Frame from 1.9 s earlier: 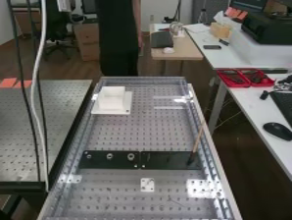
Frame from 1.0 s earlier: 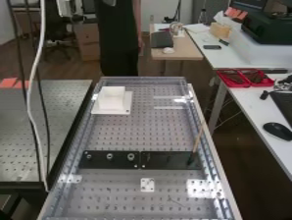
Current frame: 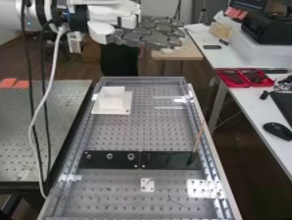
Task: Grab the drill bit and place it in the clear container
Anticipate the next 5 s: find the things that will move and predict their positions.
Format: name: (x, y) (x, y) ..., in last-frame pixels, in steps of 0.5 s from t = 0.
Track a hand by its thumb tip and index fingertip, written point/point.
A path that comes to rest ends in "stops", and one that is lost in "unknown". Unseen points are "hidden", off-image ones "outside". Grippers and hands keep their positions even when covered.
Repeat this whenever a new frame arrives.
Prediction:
white and grey robot hand: (157, 42)/(176, 32) (157, 89)/(176, 80) (157, 122)/(175, 115) (160, 129)/(175, 124) (161, 133)/(175, 130) (162, 138)/(175, 136) (164, 144)/(176, 143) (165, 151)/(176, 150) (166, 153)/(177, 152) stops
human hand, black glove on the left: outside (145, 8)/(153, 7) (147, 18)/(155, 18) (148, 20)/(156, 20) (150, 23)/(158, 24) (151, 27)/(159, 27) (152, 30)/(160, 31) (153, 33)/(161, 34) stops

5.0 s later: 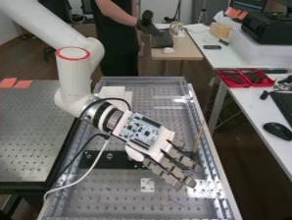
white and grey robot hand: (167, 153)/(177, 151) (167, 154)/(176, 152) (168, 154)/(176, 153) (169, 155)/(177, 153) (166, 156)/(174, 155) (165, 156)/(172, 155) (166, 156)/(172, 155) (168, 156)/(173, 155) (169, 154)/(175, 154) (171, 146)/(176, 144) (170, 117)/(175, 116)
human hand, black glove on the left: (154, 34)/(161, 35) (154, 34)/(161, 35) (155, 35)/(162, 36) (155, 35)/(162, 36) (154, 35)/(161, 36) (154, 36)/(161, 37) (155, 36)/(161, 37) (156, 37)/(163, 37) (156, 35)/(163, 36) (155, 27)/(162, 28) (150, 13)/(157, 13)

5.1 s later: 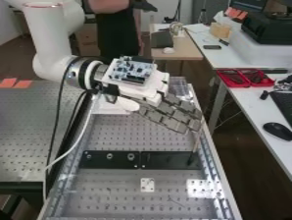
white and grey robot hand: (170, 110)/(175, 109) (166, 80)/(171, 78) (167, 70)/(172, 68) (169, 74)/(174, 73) (171, 85)/(175, 84) (171, 94)/(175, 93) (169, 95)/(177, 93) (167, 89)/(179, 87) (165, 69)/(178, 65) (163, 49)/(178, 43) (162, 44)/(178, 37)
human hand, black glove on the left: (149, 10)/(156, 10) (148, 6)/(155, 5) (149, 7)/(156, 7) (150, 11)/(157, 12) (151, 18)/(158, 19) (151, 19)/(158, 21) (150, 18)/(158, 19) (150, 16)/(159, 17) outside outside outside

